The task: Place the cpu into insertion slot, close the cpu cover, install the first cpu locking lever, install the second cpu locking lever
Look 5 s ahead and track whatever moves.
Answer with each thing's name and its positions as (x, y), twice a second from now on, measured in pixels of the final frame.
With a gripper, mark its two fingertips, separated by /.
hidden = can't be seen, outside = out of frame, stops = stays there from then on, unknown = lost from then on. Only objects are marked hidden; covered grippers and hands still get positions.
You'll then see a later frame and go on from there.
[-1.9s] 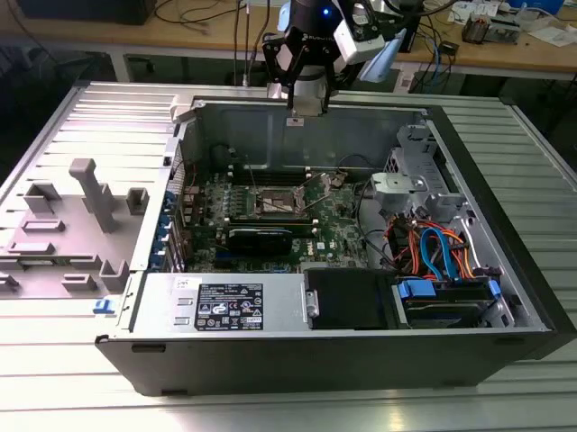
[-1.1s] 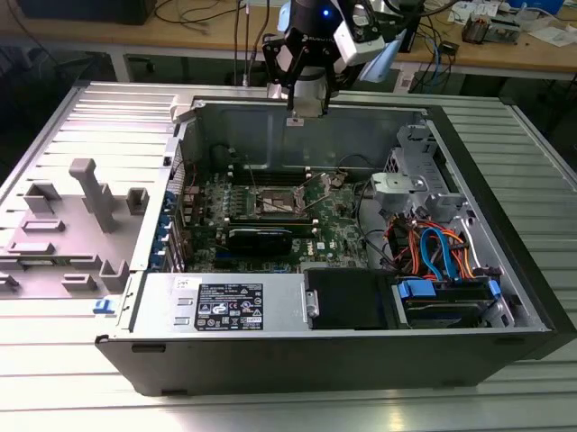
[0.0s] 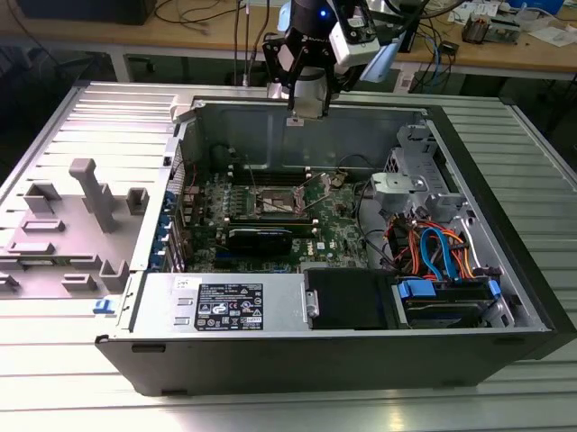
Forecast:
silver CPU chip: (307, 109) (307, 109) (308, 109) (308, 109) (308, 110) (308, 112) (307, 115) (307, 117) (306, 120) stops
gripper: (323, 111)/(293, 108) (323, 111)/(293, 108) (323, 111)/(293, 108) (323, 111)/(293, 108) (324, 113)/(294, 108) (324, 114)/(295, 108) (323, 117)/(294, 111) (323, 122)/(294, 115) (323, 124)/(294, 116) (320, 125)/(292, 118) (320, 127)/(291, 119)

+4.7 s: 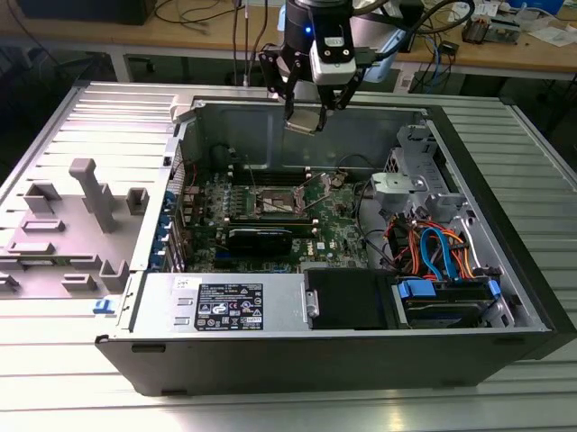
gripper: (320, 126)/(291, 119) (320, 128)/(291, 120) (320, 130)/(292, 121) (320, 132)/(293, 122) (320, 133)/(294, 123) (320, 134)/(294, 123) stops

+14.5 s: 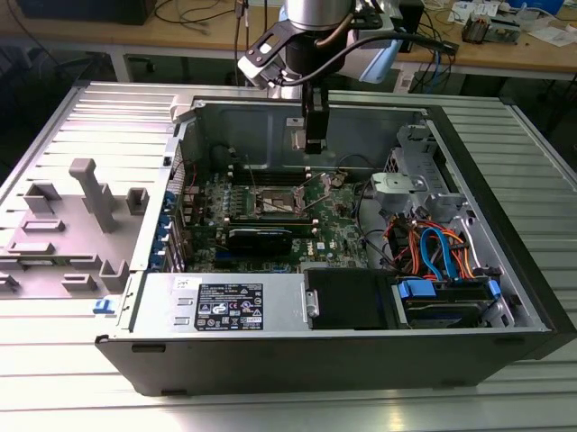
silver CPU chip: (308, 140) (308, 141) (308, 141) (308, 142) (305, 144) (300, 147) (295, 150) (293, 152) (292, 155) (292, 157) (291, 160)
gripper: (313, 152)/(311, 134) (313, 152)/(311, 134) (313, 152)/(311, 134) (313, 153)/(311, 134) (310, 155)/(309, 137) (303, 158)/(302, 139) (298, 161)/(298, 143) (297, 164)/(297, 145) (297, 164)/(297, 145) (297, 165)/(296, 146) (294, 171)/(293, 152)

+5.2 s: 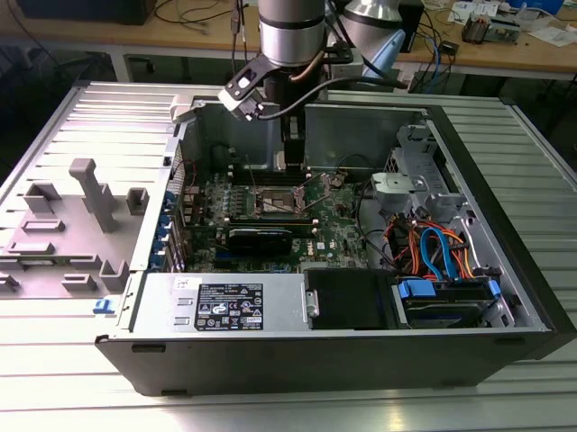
silver CPU chip: (290, 161) (289, 167) (286, 173) (283, 179) (283, 184) (282, 187) (281, 188) (281, 188) (281, 190) stops
gripper: (294, 173)/(292, 154) (292, 178)/(291, 160) (290, 185)/(289, 166) (288, 190)/(286, 172) (287, 196)/(285, 177) (286, 200)/(284, 181) (286, 200)/(284, 182) (286, 200)/(284, 182) (286, 200)/(284, 182) (284, 204)/(283, 186) (283, 206)/(282, 187)

